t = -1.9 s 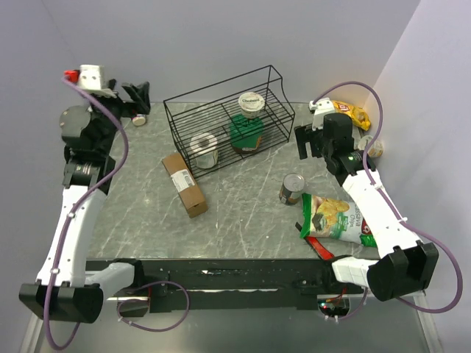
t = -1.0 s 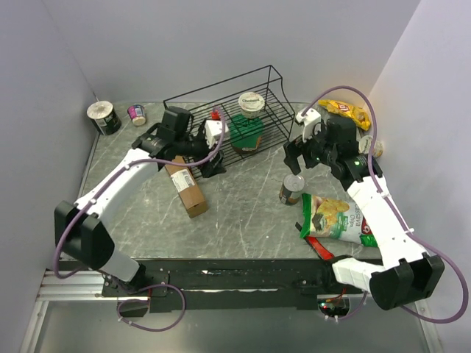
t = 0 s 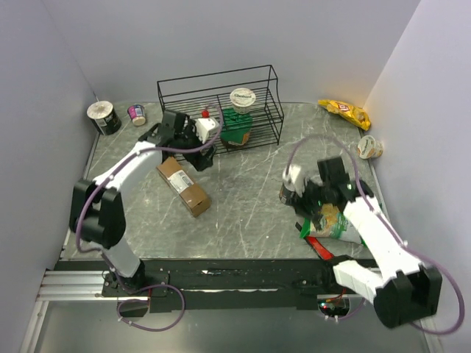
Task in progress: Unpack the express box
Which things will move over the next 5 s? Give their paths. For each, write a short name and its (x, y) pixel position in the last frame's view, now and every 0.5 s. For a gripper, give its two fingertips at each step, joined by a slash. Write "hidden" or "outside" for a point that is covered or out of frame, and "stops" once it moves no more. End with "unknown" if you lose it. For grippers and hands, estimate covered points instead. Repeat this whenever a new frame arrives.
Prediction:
red utility knife: (315, 242) (315, 242) (315, 242) (315, 242) (315, 241) (295, 228) (291, 226) stops
green chips bag: (339, 219) (341, 218) (349, 207) (354, 207) (353, 207) (352, 207) (344, 207) stops
robot's left gripper: (200, 147)/(213, 164) (206, 152)/(220, 168) (205, 156)/(219, 172) (204, 157)/(218, 173) (200, 158)/(214, 173) (191, 154)/(207, 170) (194, 162)/(208, 183) (254, 184)/(256, 207) (291, 216)/(289, 234) (288, 218)/(288, 228) (286, 220)/(285, 228)
robot's right gripper: (296, 212)/(303, 198) (311, 240)/(311, 237) (311, 227)/(319, 209) (304, 251)/(310, 230) (307, 243)/(309, 235) (280, 230)/(278, 223) (281, 223)/(279, 202) (291, 160)/(314, 142) (300, 170)/(324, 157) stops

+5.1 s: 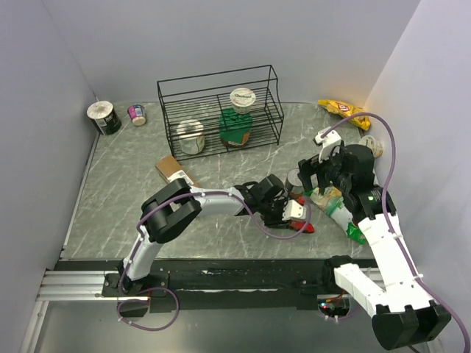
red utility knife: (288, 224) (261, 190) (230, 155) (228, 159) (228, 163) (230, 165) (243, 166) (240, 167) (240, 162) (242, 154) (246, 146)
robot's left gripper: (286, 220)/(285, 228) (259, 187)/(259, 194) (224, 154)/(225, 159) (225, 160)/(226, 165) (225, 160)/(225, 165) (224, 162)/(225, 166) (214, 158)/(218, 174) (222, 150)/(225, 164) (223, 150)/(225, 162) (231, 152)/(231, 160) (233, 154)/(233, 157)
robot's right gripper: (299, 174)/(322, 161) (291, 154)/(314, 139) (275, 154)/(283, 127) (253, 182)/(250, 154) (244, 176)/(241, 152) (239, 167)/(239, 163) (255, 169)/(255, 164) (255, 170)/(255, 166) (257, 165)/(257, 162) (254, 157)/(255, 153) (252, 154)/(252, 150)

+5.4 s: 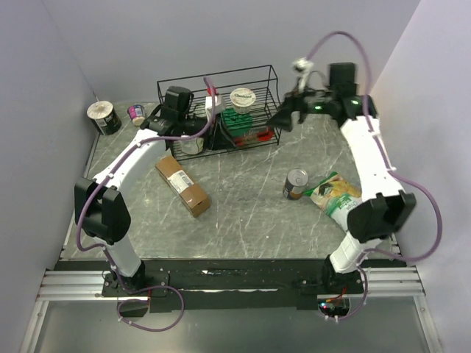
brown cardboard box: (183, 187) (183, 187) (183, 187) (183, 187) (183, 187) (183, 187) (183, 187) (183, 187) (183, 187) (194, 193) (215, 207)
red utility knife: (249, 138) (253, 121) (253, 120) (253, 119) (254, 118) (256, 119) (258, 129) (263, 133) (269, 135) stops
robot's left gripper: (237, 144)/(237, 147) (243, 131)/(243, 133) (244, 131)/(244, 134) (245, 131)/(245, 133) (246, 130)/(245, 132) (245, 130)/(244, 133) (176, 119)/(190, 127) (153, 152)/(166, 151) (156, 160)/(168, 157) (158, 166)/(170, 163) (181, 185)/(189, 186)
robot's right gripper: (265, 123)/(275, 109) (266, 127)/(268, 114) (254, 127)/(254, 114) (248, 128)/(248, 117) (247, 123)/(247, 115) (247, 122)/(247, 119) (256, 132)/(257, 128) (259, 129)/(262, 126) (265, 133)/(268, 130) stops

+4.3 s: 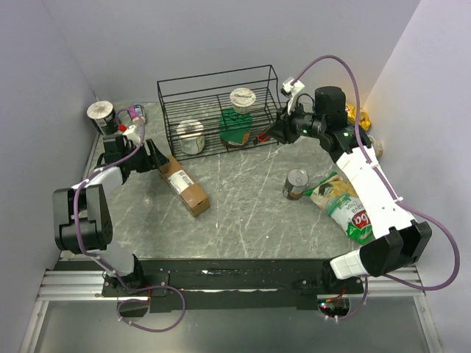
brown cardboard box: (183, 187) (205, 201) (222, 211) stops
red utility knife: (271, 133) (272, 134) (273, 137) (277, 140) (285, 138) (287, 142) (283, 139) (263, 140) (233, 166) (213, 183) (208, 197)
robot's left gripper: (156, 163)/(169, 160) (169, 175)/(178, 173) (184, 194)/(192, 197) (201, 171)/(203, 194) (229, 198)/(218, 220) (241, 197)/(234, 219) (240, 178)/(240, 202) (189, 162)/(198, 179) (193, 179)/(202, 191) (195, 190)/(203, 199) (197, 192)/(203, 200)
robot's right gripper: (266, 131)/(270, 128) (267, 132)/(270, 129) (267, 134)/(270, 131) (269, 140)/(273, 137) (281, 137)/(285, 134) (284, 142)/(288, 139) (284, 139)/(287, 136) (252, 142)/(255, 137) (222, 165)/(223, 160) (205, 182)/(206, 177) (196, 202)/(197, 196)

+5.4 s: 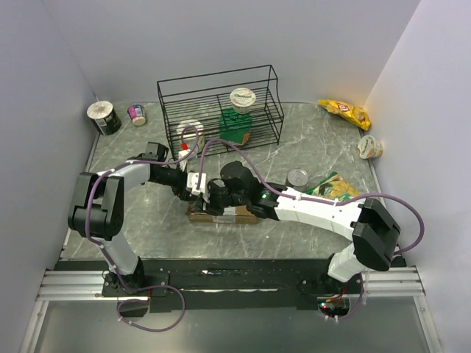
red utility knife: (207, 204) (207, 204) (208, 204) (207, 204) (206, 204) (214, 205) (217, 206) (216, 206) (208, 195) (202, 179) (205, 184)
robot's left gripper: (198, 192)/(204, 200) (198, 193)/(204, 200) (199, 194)/(205, 200) (199, 194)/(205, 200) (199, 194)/(205, 200) (200, 194)/(204, 201) (200, 196)/(203, 203) (196, 187)/(202, 195) (181, 153)/(191, 163) (179, 157)/(190, 166) (185, 169)/(195, 174)
robot's right gripper: (194, 209)/(194, 203) (195, 209)/(195, 203) (196, 210)/(196, 204) (195, 210)/(196, 204) (197, 210)/(198, 204) (208, 210)/(208, 204) (221, 210)/(221, 205) (217, 212)/(216, 206) (188, 197)/(188, 192) (194, 183)/(195, 178) (198, 188)/(200, 182)

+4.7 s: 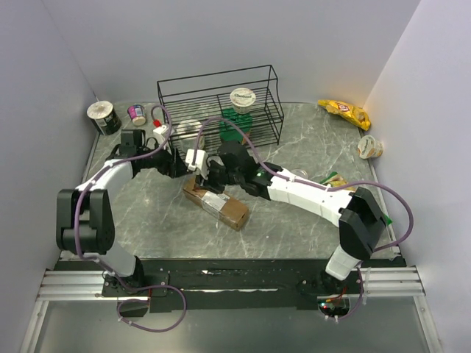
brown cardboard box: (216, 204) (216, 204) (216, 204) (216, 204) (216, 204) (216, 204) (218, 204) (222, 203) (224, 204) stops
red utility knife: (205, 182) (205, 185) (205, 187) (203, 187) (203, 188) (202, 189) (202, 190) (206, 192) (208, 194) (212, 196) (218, 198)
robot's left gripper: (182, 165)/(192, 171) (188, 173)/(198, 178) (188, 179)/(198, 182) (188, 179)/(198, 181) (188, 179)/(197, 181) (188, 179)/(197, 181) (188, 179)/(197, 181) (187, 179)/(197, 181) (192, 177)/(200, 182) (199, 191)/(205, 195) (201, 192)/(206, 196)
robot's right gripper: (198, 186)/(199, 181) (197, 190)/(199, 184) (196, 189)/(197, 184) (194, 190)/(196, 185) (194, 190)/(196, 185) (194, 193)/(196, 188) (199, 194)/(201, 189) (205, 197)/(208, 192) (207, 202)/(208, 197) (210, 203)/(211, 198) (214, 203)/(215, 198)

